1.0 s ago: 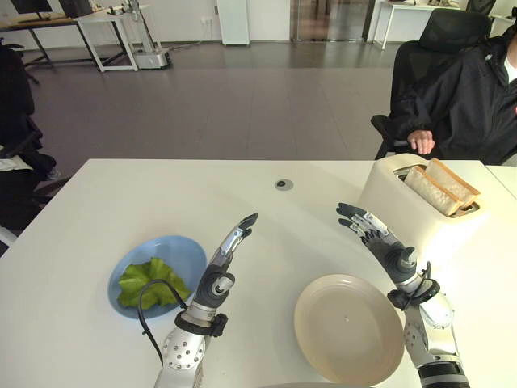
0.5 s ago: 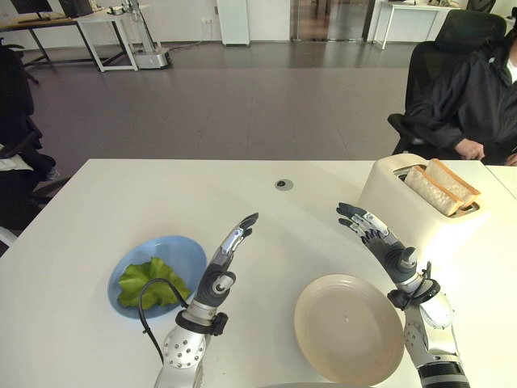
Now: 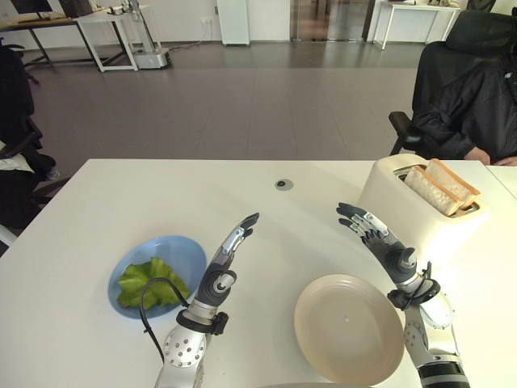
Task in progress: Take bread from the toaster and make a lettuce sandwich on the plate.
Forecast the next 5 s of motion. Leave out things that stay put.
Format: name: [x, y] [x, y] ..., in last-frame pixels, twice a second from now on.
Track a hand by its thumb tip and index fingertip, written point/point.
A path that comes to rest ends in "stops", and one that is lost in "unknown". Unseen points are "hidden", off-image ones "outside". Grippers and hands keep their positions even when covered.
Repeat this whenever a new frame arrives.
bread slice: [447, 192] [447, 192] [447, 192] [448, 191] [477, 155] [430, 216] [384, 278] [347, 327] stops
green lettuce leaf: [151, 284] [151, 284] [151, 284] [151, 284] [151, 284] [152, 284] [152, 284] [164, 284] [218, 284] [273, 285] [362, 302]
left robot hand: [232, 276]/[259, 213] [233, 276]/[260, 213] [241, 275]/[268, 214] [242, 273]/[270, 213] [245, 276]/[270, 214] [214, 287]/[225, 236] [184, 298]/[180, 259] [170, 304]/[155, 273] [219, 286]/[213, 256] [268, 269]/[271, 240] [357, 271]/[368, 244]
right robot hand: [412, 251]/[338, 204] [410, 253]/[338, 205] outside [462, 199]/[471, 183] outside outside outside [368, 265]/[313, 248] [373, 259]/[316, 241] [378, 253]/[320, 234] [386, 234]/[329, 217]

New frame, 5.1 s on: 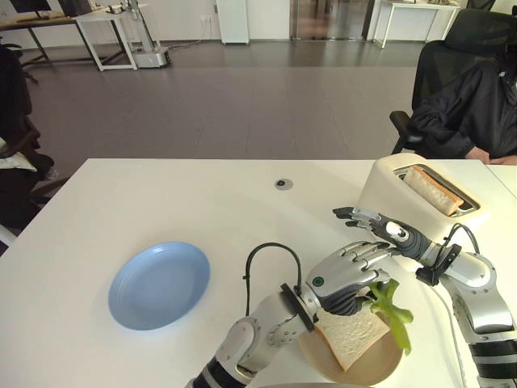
bread slice: [347, 327] [347, 328] [352, 337] [352, 337] [352, 337] [352, 337] [352, 337] [355, 338] [354, 335] [339, 321] [309, 259]
bread slice: [429, 200] [429, 200] [429, 200] [432, 195] [435, 190] [426, 212] [375, 302] [360, 327] [356, 324] [340, 310] [308, 249]
green lettuce leaf: [390, 310] [341, 312] [344, 319] [344, 319] [344, 319] [344, 319] [344, 320] [347, 321] [346, 319] [332, 307] [303, 249]
beige plate: [349, 330] [349, 330] [355, 335] [355, 335] [355, 335] [355, 335] [355, 335] [357, 336] [355, 335] [340, 321] [309, 258]
left robot hand: [386, 277]/[399, 251] [337, 293]/[348, 272] [334, 333]/[345, 279] [315, 316]/[320, 255] [296, 298]/[295, 231] [295, 334]/[299, 235] [320, 375]/[339, 284] [325, 386]/[352, 328] [329, 382]/[351, 336] [306, 378]/[311, 351] [283, 311]/[282, 298]
right robot hand: [389, 226]/[333, 211] [387, 226]/[330, 210] [380, 230]/[324, 213] [409, 211]/[381, 190] [437, 192]/[438, 167] [451, 199]/[432, 170] [392, 282]/[367, 255] [372, 300]/[349, 276] [430, 328]/[403, 296] [426, 365]/[404, 335] [344, 309]/[332, 292]

